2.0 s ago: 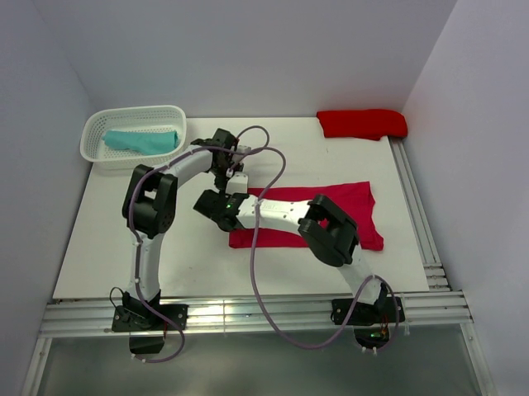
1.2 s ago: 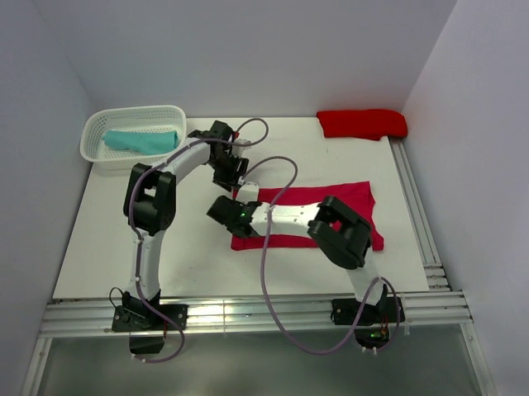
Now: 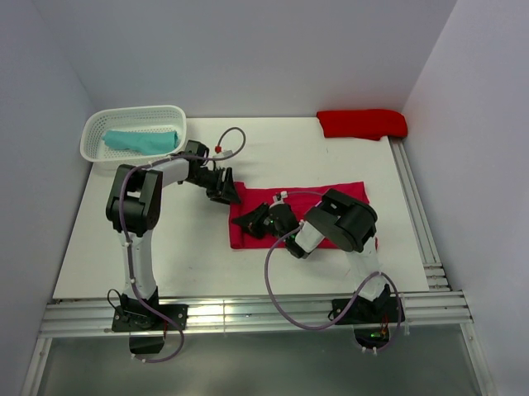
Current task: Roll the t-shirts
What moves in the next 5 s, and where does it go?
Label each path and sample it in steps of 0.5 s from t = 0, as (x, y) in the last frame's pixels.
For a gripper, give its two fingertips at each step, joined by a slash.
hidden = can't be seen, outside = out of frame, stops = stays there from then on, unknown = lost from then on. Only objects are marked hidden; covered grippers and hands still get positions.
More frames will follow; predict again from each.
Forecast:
robot's left gripper: (234, 204)/(241, 203) (231, 204)/(232, 204) (229, 201)/(230, 201) (229, 200)/(230, 201) (229, 201)/(230, 201) (226, 196)/(236, 199) (221, 183)/(236, 184) (227, 200)/(237, 197) (232, 199)/(234, 198) stops
robot's right gripper: (233, 221)/(233, 222) (226, 221)/(232, 227) (226, 225)/(241, 231) (218, 210)/(232, 212) (223, 219)/(235, 219) (228, 225)/(233, 225) (231, 226)/(235, 227) (227, 227)/(229, 229) (228, 228)/(230, 231) (219, 224)/(234, 231) (227, 222)/(242, 224)

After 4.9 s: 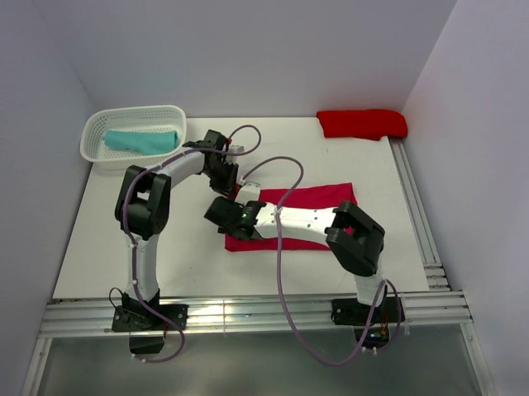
robot's left gripper: (232, 198)/(235, 198) (232, 197)/(235, 197) (232, 197)/(236, 197) (226, 181)/(242, 183) (224, 200)/(236, 201) (234, 201)/(235, 201) (235, 201)/(237, 202) (236, 201)/(237, 201) (236, 201)/(238, 201) (235, 197)/(243, 200) (230, 186)/(243, 189)
robot's right gripper: (228, 225)/(245, 228) (223, 218)/(235, 219) (230, 223)/(239, 223) (235, 226)/(240, 227) (231, 223)/(233, 225) (229, 221)/(232, 226) (228, 224)/(243, 230) (226, 214)/(239, 216) (229, 222)/(239, 223) (232, 226)/(238, 226) (241, 225)/(245, 227)

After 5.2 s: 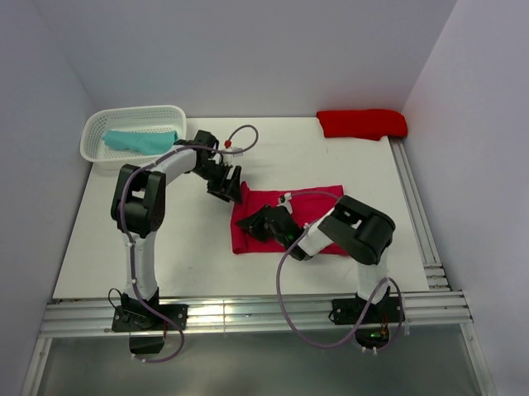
robot's left gripper: (230, 200)/(242, 202) (238, 204)/(240, 204) (236, 203)/(239, 204) (235, 203)/(238, 204) (233, 201)/(241, 203) (228, 195)/(242, 200) (230, 204)/(232, 204) (231, 204)/(231, 204) (232, 204)/(232, 204) (233, 204)/(234, 204) (228, 187)/(242, 191)
robot's right gripper: (238, 223)/(241, 226) (234, 219)/(239, 225) (229, 218)/(243, 223) (232, 227)/(245, 228) (235, 233)/(240, 233) (232, 230)/(235, 232) (229, 230)/(232, 234) (222, 223)/(237, 230) (221, 224)/(236, 225) (230, 230)/(234, 231) (236, 233)/(239, 234)

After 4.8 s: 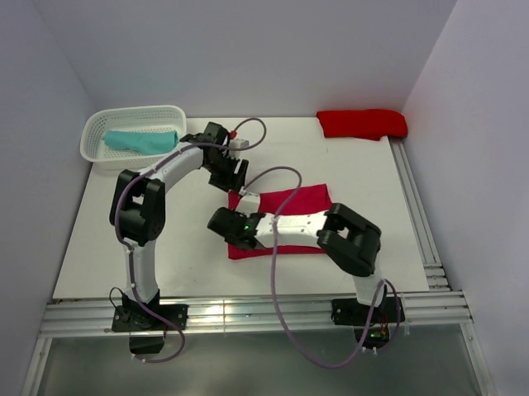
crimson t-shirt: (281, 221) (276, 222) (273, 222) (273, 221) (274, 221) (275, 220) (275, 220) (276, 221) (272, 222) stops
robot's left gripper: (229, 191)/(243, 195) (222, 199)/(235, 201) (229, 207)/(229, 207) (229, 206)/(229, 206) (230, 204)/(230, 204) (231, 204)/(231, 204) (228, 197)/(237, 200) (227, 189)/(241, 194) (227, 202)/(238, 204) (231, 203)/(231, 203) (230, 203)/(231, 203)
robot's right gripper: (234, 234)/(238, 234) (229, 230)/(231, 231) (228, 228)/(232, 232) (220, 230)/(236, 235) (219, 223)/(230, 225) (223, 231)/(234, 231) (226, 234)/(233, 234) (236, 233)/(239, 235) (231, 233)/(232, 235) (222, 226)/(233, 233) (216, 222)/(233, 226)

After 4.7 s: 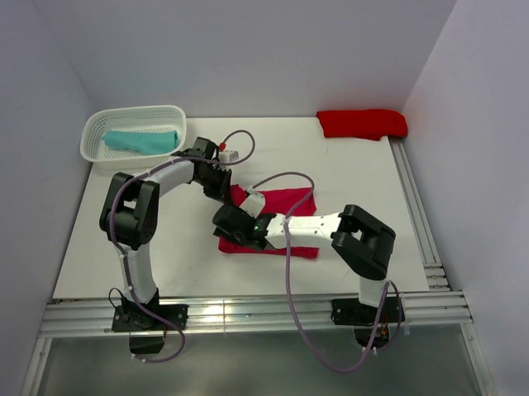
robot's left gripper: (230, 203)/(230, 203) (230, 203)/(231, 203) (230, 203)/(231, 204) (230, 204)/(231, 204) (228, 201)/(235, 203) (225, 184)/(240, 187) (229, 202)/(241, 204) (236, 207)/(237, 207) (233, 206)/(234, 206) (231, 206)/(233, 206) (228, 204)/(237, 207)
robot's right gripper: (218, 228)/(233, 234) (222, 223)/(236, 225) (224, 226)/(236, 227) (219, 230)/(232, 230) (225, 233)/(234, 233) (236, 234)/(240, 235) (236, 231)/(238, 234) (231, 228)/(235, 234) (219, 226)/(236, 232) (222, 230)/(236, 231) (235, 234)/(240, 235)

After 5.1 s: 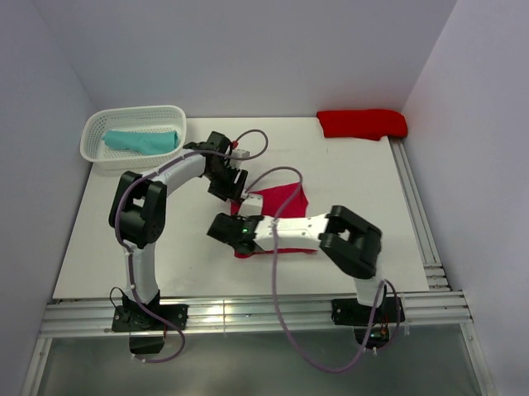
crimson t-shirt: (271, 221) (268, 221) (266, 220) (265, 220) (264, 219) (264, 219) (266, 219) (267, 219) (262, 218) (256, 219) (253, 220)
robot's left gripper: (227, 200)/(240, 205) (227, 197)/(239, 200) (235, 205)/(243, 204) (236, 204)/(238, 205) (236, 203)/(238, 203) (235, 202)/(238, 202) (236, 202)/(238, 203) (233, 198)/(243, 201) (230, 187)/(246, 191) (224, 199)/(236, 201) (230, 204)/(232, 204)
robot's right gripper: (240, 236)/(245, 237) (240, 232)/(243, 234) (235, 233)/(236, 236) (230, 229)/(235, 236) (224, 228)/(241, 235) (223, 225)/(237, 228) (225, 225)/(238, 226) (231, 230)/(244, 231) (236, 229)/(243, 230) (225, 229)/(229, 233) (227, 231)/(231, 236)

